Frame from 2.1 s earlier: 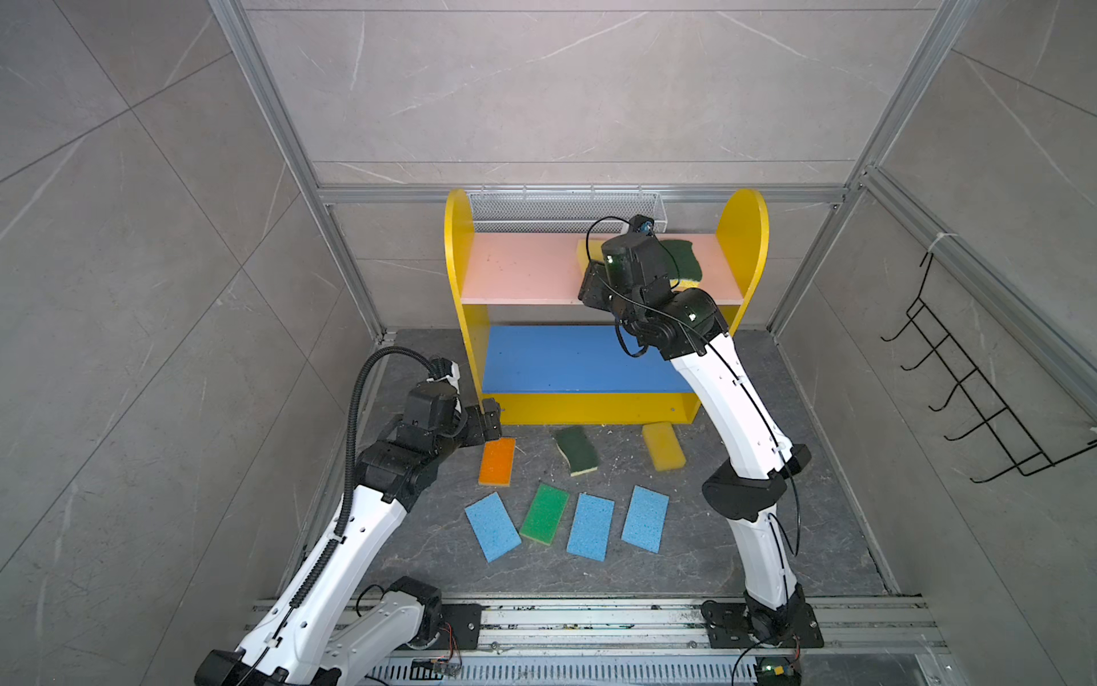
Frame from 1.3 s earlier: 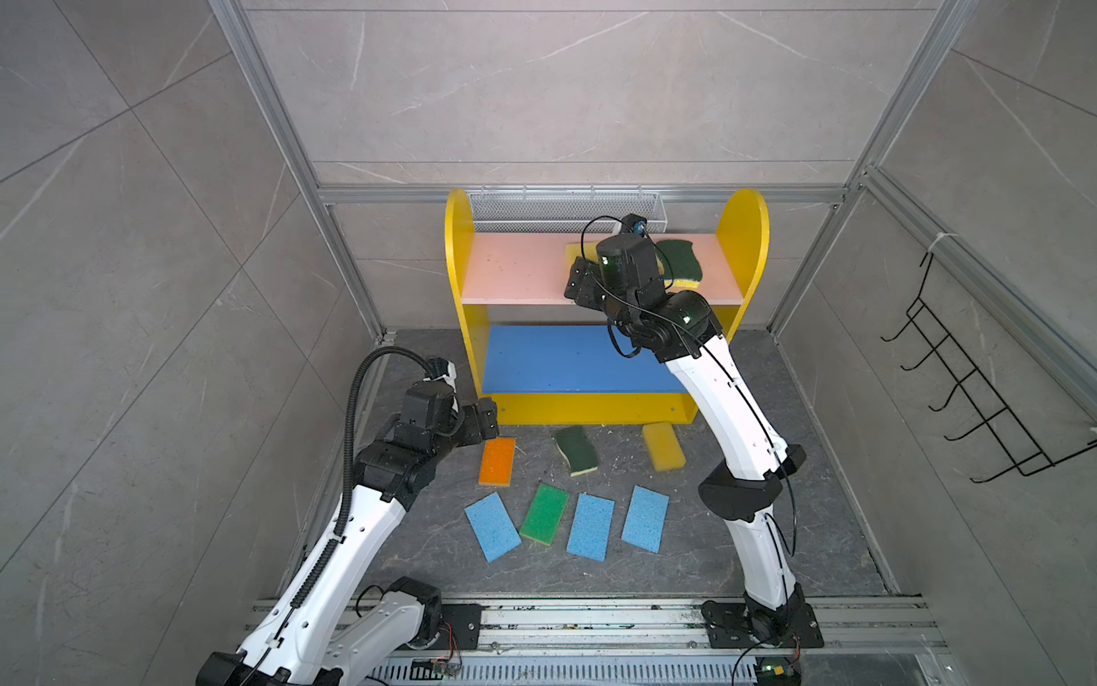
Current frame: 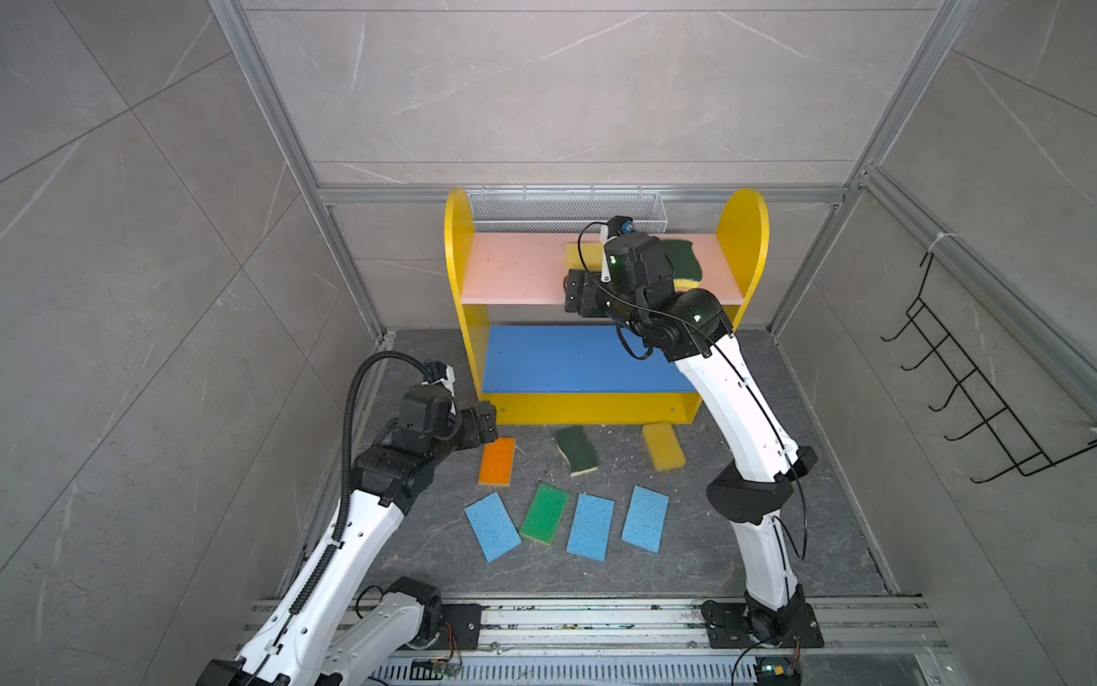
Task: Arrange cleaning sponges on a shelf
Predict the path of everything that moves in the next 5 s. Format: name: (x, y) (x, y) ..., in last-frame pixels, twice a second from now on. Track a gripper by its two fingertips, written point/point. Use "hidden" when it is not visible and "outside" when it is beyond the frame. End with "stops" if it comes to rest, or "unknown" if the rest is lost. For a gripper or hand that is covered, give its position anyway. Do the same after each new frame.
robot's left gripper: (448, 418)/(494, 410) (448, 418)/(493, 410) (447, 418)/(493, 410) (446, 419)/(492, 410) (446, 420)/(491, 411) (445, 420)/(490, 411) (446, 420)/(491, 411) (446, 421)/(491, 411) (444, 418)/(490, 408) (435, 416)/(482, 408) (447, 452)/(494, 448)
robot's right gripper: (566, 282)/(610, 283) (572, 281)/(617, 282) (564, 281)/(610, 279) (571, 279)/(608, 277) (567, 281)/(604, 279) (568, 279)/(609, 278) (569, 276)/(612, 275) (570, 284)/(621, 279) (576, 288)/(626, 281) (614, 333)/(668, 318) (663, 402)/(718, 393)

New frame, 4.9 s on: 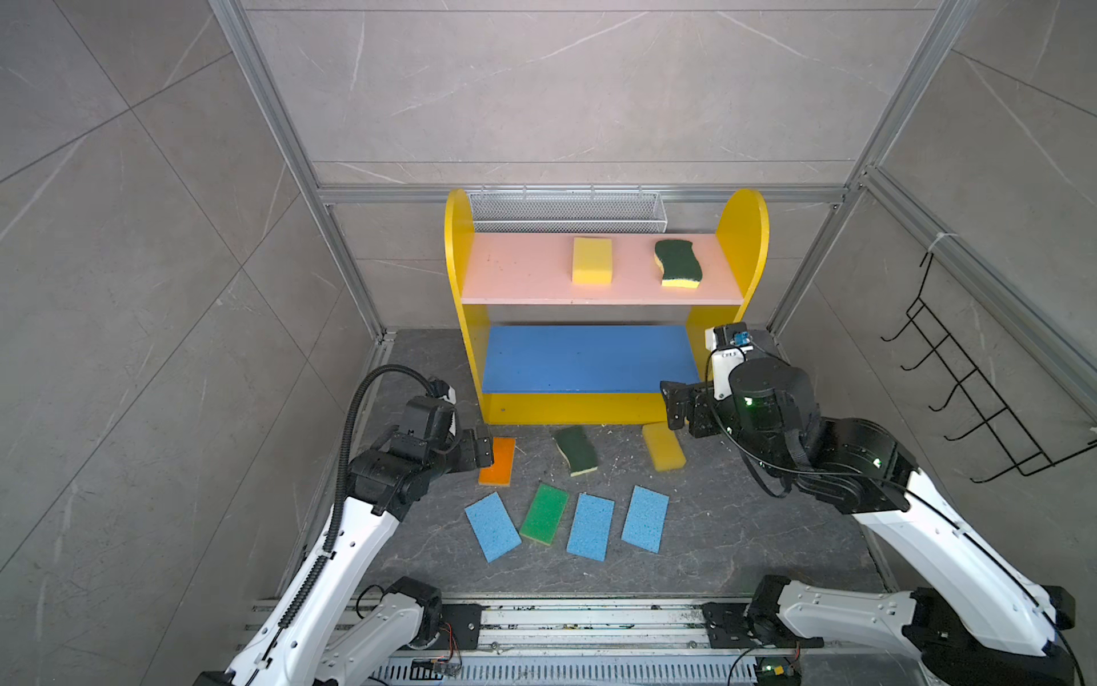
blue sponge: (492, 525) (492, 525) (492, 525) (492, 525) (494, 525) (498, 521) (497, 511) (502, 462) (520, 386) (533, 296) (506, 235)
robot's left gripper: (444, 446)/(491, 440) (455, 487)/(502, 480) (457, 533)/(503, 522) (466, 536)/(510, 521) (476, 529)/(513, 516) (484, 516)/(513, 513) (483, 504)/(514, 504) (483, 452)/(516, 455) (501, 365)/(537, 374) (516, 294)/(554, 310) (495, 231)/(536, 243)
robot's right gripper: (662, 385)/(718, 375) (676, 425)/(729, 423) (677, 435)/(722, 443) (688, 441)/(732, 454) stops

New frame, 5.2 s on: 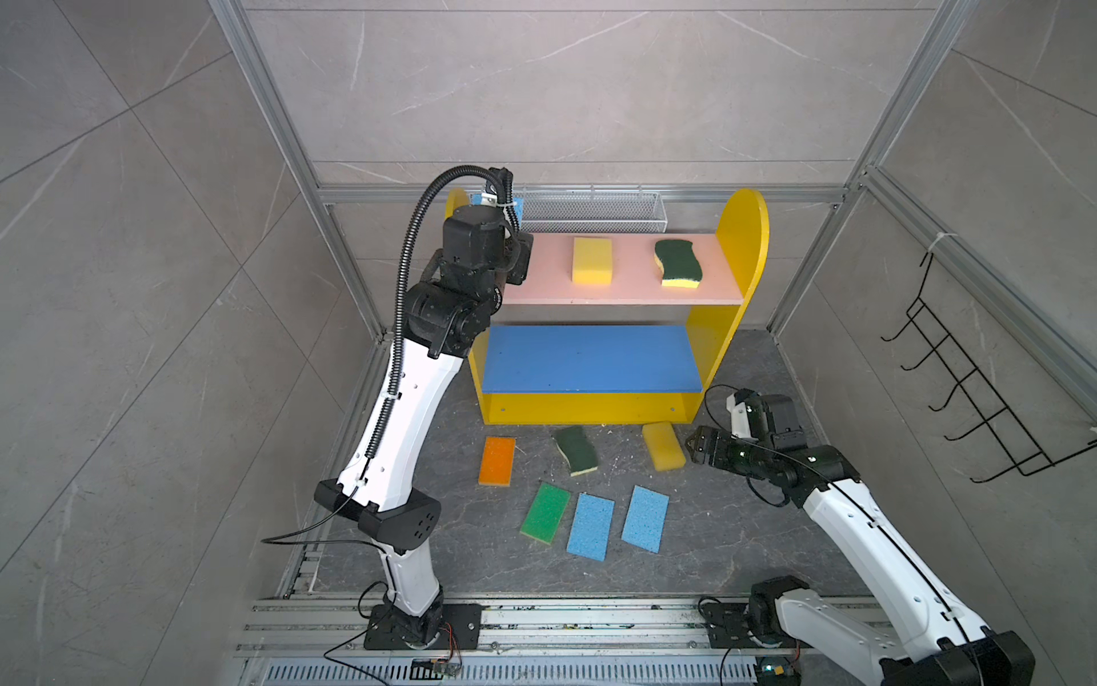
blue sponge: (497, 214) (516, 229) hidden hidden hidden (510, 260) hidden hidden hidden hidden (509, 262)
robot's left gripper: (482, 227)/(522, 236) (500, 237)/(537, 246) (498, 242)/(535, 249) (496, 248)/(533, 255) (489, 249)/(532, 255) (493, 258)/(539, 261) (501, 261)/(548, 264) (501, 279)/(547, 283) (502, 281)/(540, 284) (494, 279)/(531, 281) (494, 277)/(529, 279)

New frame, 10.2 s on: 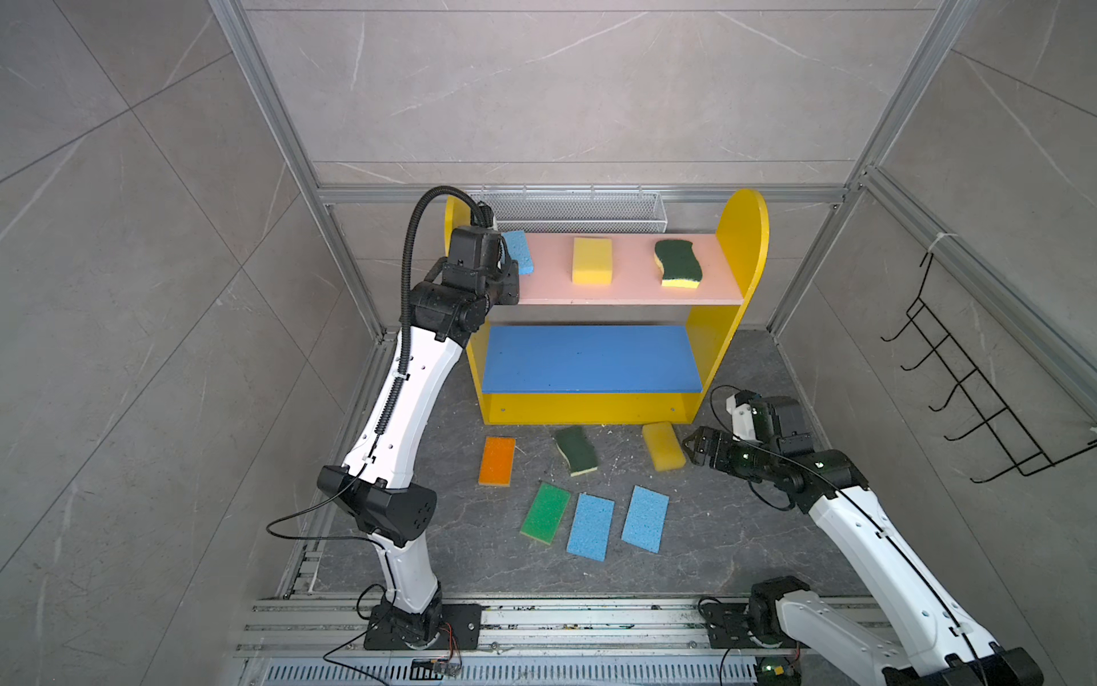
robot's left gripper: (485, 274)/(513, 274) (484, 273)/(531, 273) (497, 265)/(544, 262) (496, 264)/(535, 260) (499, 269)/(535, 268) (500, 271)/(539, 273) (493, 273)/(539, 275) (493, 274)/(541, 273) (495, 280)/(546, 282) (468, 366)/(516, 370) (460, 465)/(504, 464)
robot's right gripper: (683, 444)/(723, 456) (683, 444)/(722, 456) (683, 444)/(723, 456) (683, 445)/(723, 455) (684, 445)/(724, 455) (686, 447)/(726, 457) (686, 447)/(726, 457) (687, 449)/(727, 459) (687, 448)/(728, 458) (688, 446)/(728, 457) (682, 466)/(719, 482)

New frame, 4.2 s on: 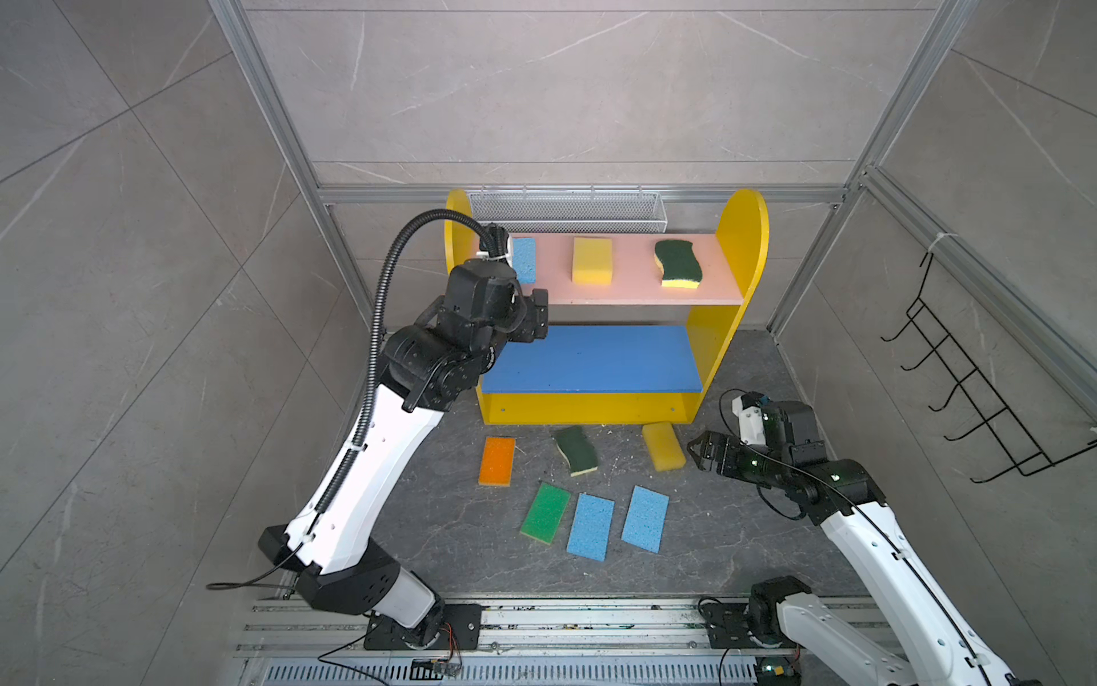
dark yellow sponge: (663, 446) (663, 446) (663, 446) (663, 446) (663, 446) (663, 446) (658, 446) (664, 442) (669, 409) (660, 368) (656, 353)
robot's left gripper: (488, 294)/(540, 297) (464, 416)/(509, 418) (464, 479)/(507, 478) (474, 488)/(516, 485) (481, 483)/(522, 478) (482, 478)/(523, 475) (484, 476)/(524, 473) (478, 470)/(519, 466) stops
robot's right gripper: (689, 447)/(729, 457) (685, 450)/(723, 463) (681, 468)/(718, 484) (669, 485)/(706, 499) (659, 466)/(700, 474) (647, 456)/(687, 457) (646, 458)/(685, 456) (655, 461)/(685, 461) (660, 428)/(691, 428) (650, 390)/(681, 389) (642, 369)/(672, 368)

